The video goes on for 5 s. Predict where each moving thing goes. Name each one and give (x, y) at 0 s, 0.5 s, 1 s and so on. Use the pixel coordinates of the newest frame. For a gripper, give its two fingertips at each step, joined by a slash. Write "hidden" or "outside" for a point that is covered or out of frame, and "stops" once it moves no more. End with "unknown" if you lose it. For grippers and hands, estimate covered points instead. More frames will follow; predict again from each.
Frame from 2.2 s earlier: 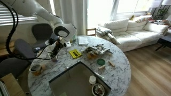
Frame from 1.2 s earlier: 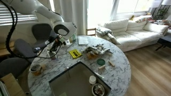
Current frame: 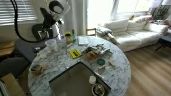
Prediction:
small clear square container: (44, 35) (46, 36) (49, 38) (51, 42) (51, 45) stops
gripper: (43, 32)/(42, 31) (46, 34)/(45, 32) (49, 35)/(49, 34) (51, 38)/(50, 36) (53, 40)/(50, 35) (56, 42)/(52, 38) (58, 43)/(53, 38) (60, 44)/(56, 40) (61, 43)/(58, 40) (60, 43)/(55, 39) (57, 45)/(53, 42)

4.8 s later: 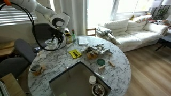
small clear square container: (52, 45) (52, 45) (53, 44) (53, 41) (53, 37) (55, 36) (64, 40) (75, 50) (80, 59) (80, 64) (80, 69)
translucent round plastic tub: (52, 45) (52, 45) (53, 45) (53, 41) (53, 38) (55, 36) (64, 41) (75, 51) (80, 61) (80, 66) (80, 70)
gripper: (58, 44)/(53, 41) (56, 45)/(54, 44) (56, 45)/(55, 45) (53, 39)/(53, 39) (56, 32)/(56, 32) (57, 33)/(56, 32) (68, 39)/(68, 38) (80, 49)/(80, 49) (85, 60)/(84, 59) (86, 66)/(85, 66) (85, 69)/(85, 69)

